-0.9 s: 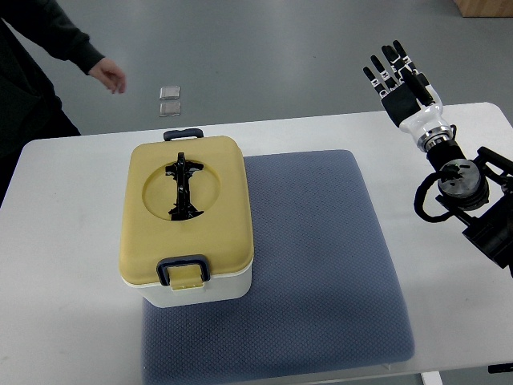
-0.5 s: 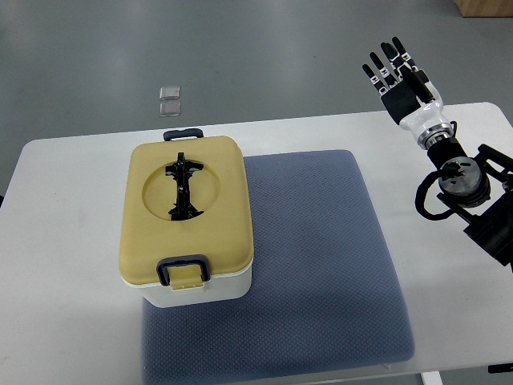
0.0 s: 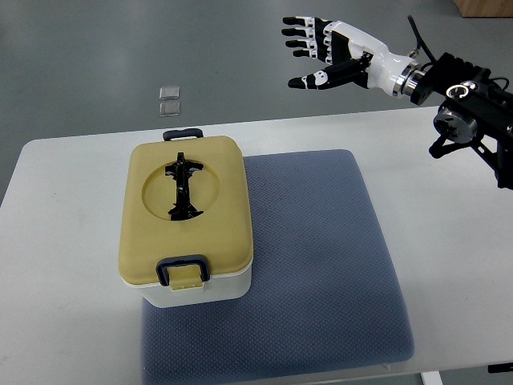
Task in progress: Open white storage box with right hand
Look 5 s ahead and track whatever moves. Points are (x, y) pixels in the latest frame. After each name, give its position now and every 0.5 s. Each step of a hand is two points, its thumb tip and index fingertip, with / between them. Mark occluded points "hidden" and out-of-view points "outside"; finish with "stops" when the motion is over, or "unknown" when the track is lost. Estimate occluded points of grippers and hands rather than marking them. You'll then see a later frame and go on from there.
yellow lid with black handle: (186, 208) (186, 208) (186, 208) (186, 208) (186, 208) (194, 186) (238, 150) (315, 146) (335, 196) (309, 232) (309, 232)
white and black robot hand: (289, 83)/(284, 20) (250, 136)/(189, 77) (228, 164)/(167, 108) (204, 178)/(146, 128) (192, 179)/(142, 152) (185, 153)/(146, 140) (223, 110)/(193, 102) (310, 110)/(282, 101) (333, 174)/(301, 149) (315, 226)/(275, 173) (361, 113)/(334, 44)

